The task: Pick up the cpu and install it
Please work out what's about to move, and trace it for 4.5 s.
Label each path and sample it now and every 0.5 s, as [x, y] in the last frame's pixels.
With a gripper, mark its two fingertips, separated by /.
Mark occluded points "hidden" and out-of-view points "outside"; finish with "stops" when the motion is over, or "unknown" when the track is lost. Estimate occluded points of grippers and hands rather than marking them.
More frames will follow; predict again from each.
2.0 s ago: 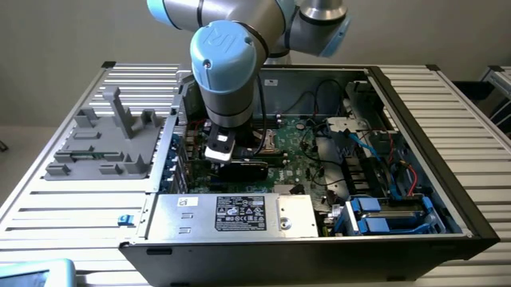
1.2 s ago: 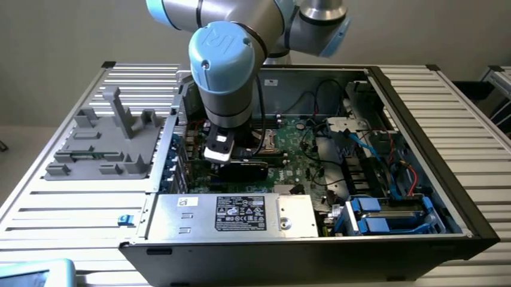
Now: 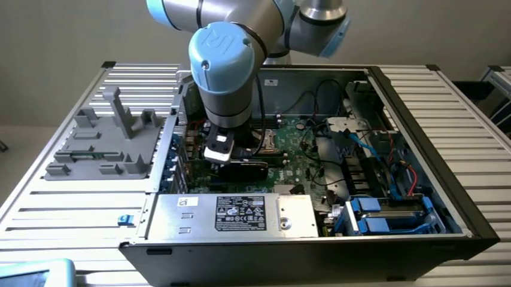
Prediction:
gripper: [235, 149]/[236, 149] [235, 149]/[236, 149] [235, 149]/[236, 149] [235, 143]/[236, 143] [235, 136]/[236, 136] [237, 129]/[237, 129] stops

